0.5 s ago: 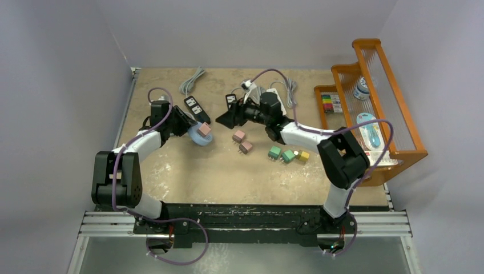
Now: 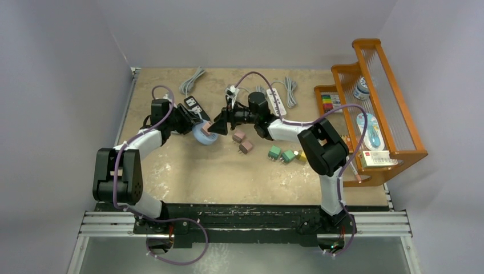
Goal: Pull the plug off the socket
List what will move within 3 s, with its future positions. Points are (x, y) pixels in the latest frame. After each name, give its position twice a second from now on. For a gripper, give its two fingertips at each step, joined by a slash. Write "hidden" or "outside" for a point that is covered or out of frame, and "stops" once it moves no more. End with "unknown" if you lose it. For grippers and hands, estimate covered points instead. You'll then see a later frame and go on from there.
round blue socket: (204, 134) (205, 134) (206, 134) (198, 138) (187, 144) stops
pink plug: (207, 128) (207, 125) (207, 121) (218, 125) (236, 142) (231, 151) (231, 151)
robot's left gripper: (199, 124)/(202, 121) (199, 124)/(203, 120) (200, 123)/(203, 119) (191, 131)/(195, 128) (172, 140)/(182, 131) (161, 134)/(175, 123) (162, 116)/(180, 106)
robot's right gripper: (208, 129)/(213, 121) (206, 130)/(207, 128) (212, 125)/(213, 123) (225, 125)/(227, 123) (235, 139)/(240, 136) (236, 130)/(249, 123) (250, 104)/(270, 99)

